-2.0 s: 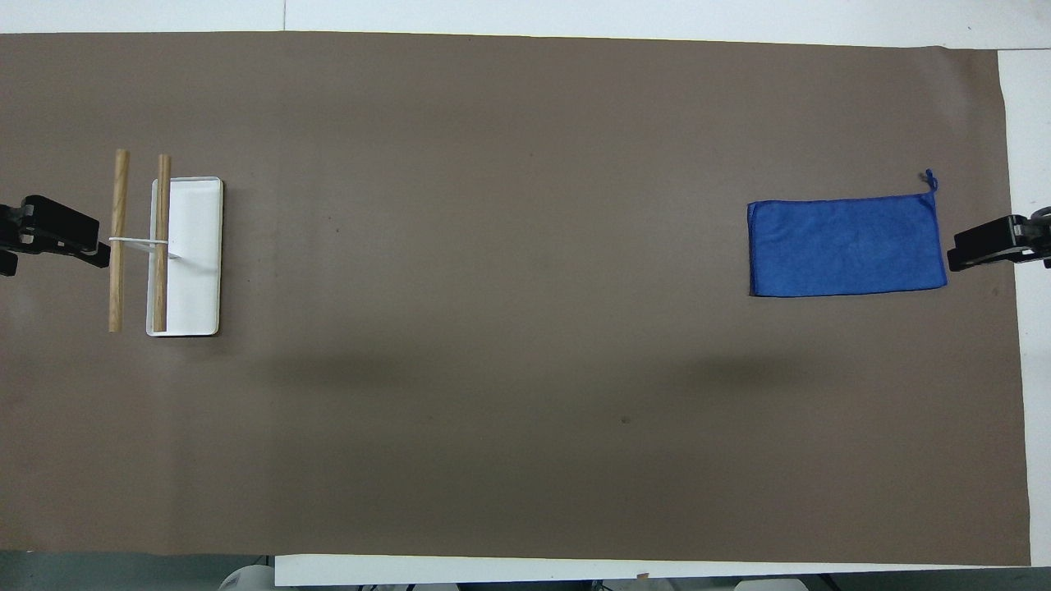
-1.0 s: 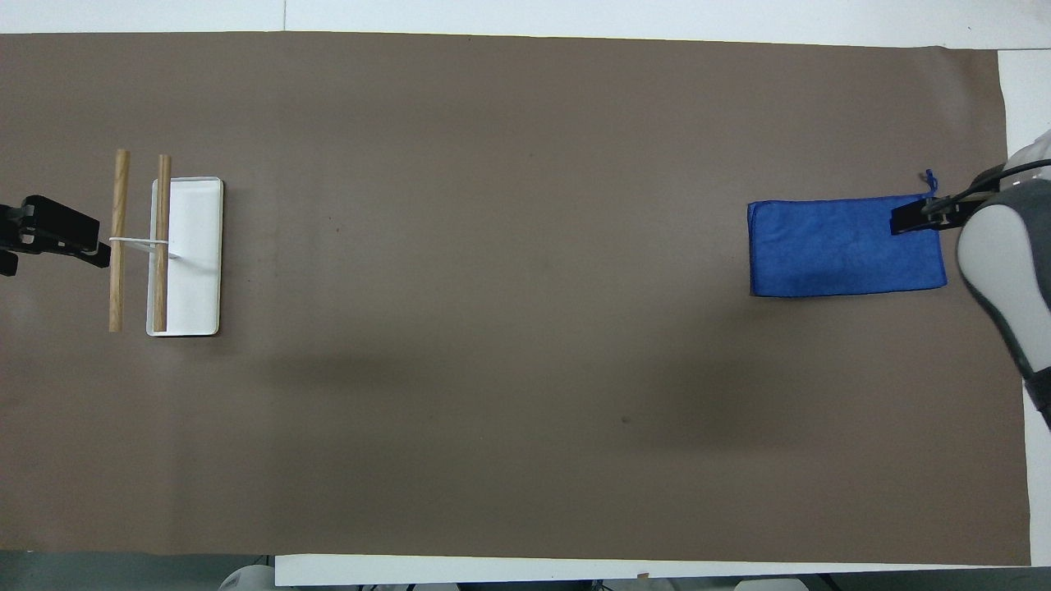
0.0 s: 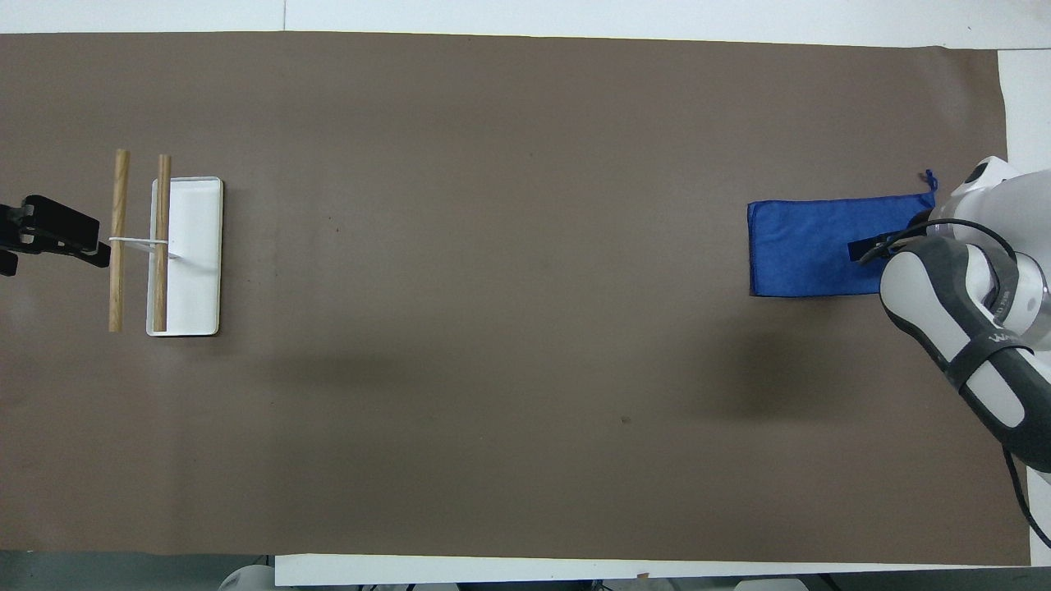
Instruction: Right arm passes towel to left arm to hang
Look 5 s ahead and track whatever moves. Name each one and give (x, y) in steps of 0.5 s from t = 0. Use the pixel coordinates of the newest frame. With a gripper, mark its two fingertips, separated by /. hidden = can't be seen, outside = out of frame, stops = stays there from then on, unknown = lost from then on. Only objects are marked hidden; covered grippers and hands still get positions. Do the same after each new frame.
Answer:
blue towel: (847, 245) (847, 245) (847, 245) (843, 247) (791, 256) (684, 275) (547, 278) (401, 270) (370, 276) stops
robot's left gripper: (103, 258)/(17, 267) (103, 258)/(17, 267) (103, 258)/(17, 267) (103, 258)/(17, 267) (102, 237)/(17, 266) (168, 191)/(130, 265) (257, 213)/(266, 289) (325, 252)/(339, 320) (346, 256)/(359, 318) (356, 272)/(359, 284) (350, 273)/(351, 275)
robot's right gripper: (909, 243)/(852, 253) (899, 240)/(845, 251) (893, 243)/(847, 252) (872, 245)/(857, 247) (846, 247)/(844, 248) (751, 257)/(749, 256) (564, 257)/(563, 255) (426, 242)/(425, 239) (399, 246)/(399, 243) stops

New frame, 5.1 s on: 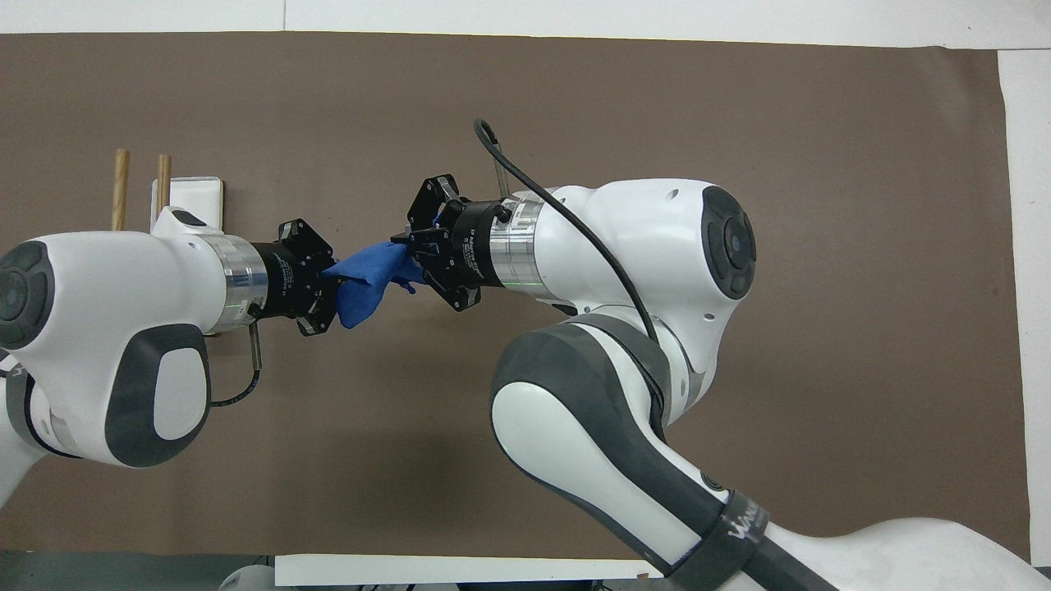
blue towel: (371, 277) (375, 284) (305, 229) (227, 227) (177, 209) (148, 194) (129, 194) (126, 203) (139, 214) (161, 222) (161, 222)
robot's left gripper: (350, 273)/(350, 275) (338, 244)/(338, 246) (257, 206)/(257, 208) (157, 197)/(157, 199) (122, 156)/(122, 158) (71, 142)/(70, 144) (17, 145)/(16, 147) (10, 189)/(9, 191) (42, 227)/(41, 228) (29, 201)/(10, 238) outside
robot's right gripper: (400, 247)/(398, 241) (421, 270)/(399, 204) (574, 245)/(520, 210) (824, 221)/(755, 218) (961, 235)/(883, 231) (988, 238)/(906, 233) (1009, 237)/(925, 237) (1009, 237)/(925, 237) (1009, 237)/(925, 237) (1009, 237)/(924, 237) (1017, 236)/(932, 236)

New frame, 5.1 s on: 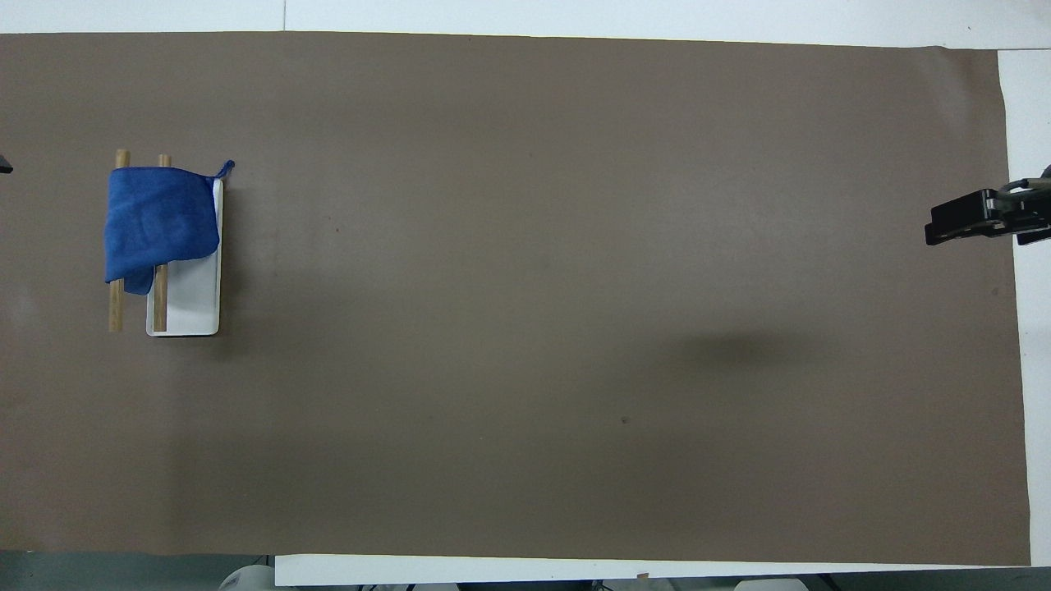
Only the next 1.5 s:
robot's left gripper: (5, 171)/outside (94, 253)/outside (109, 273)/(16, 282) (109, 270)/(18, 272)

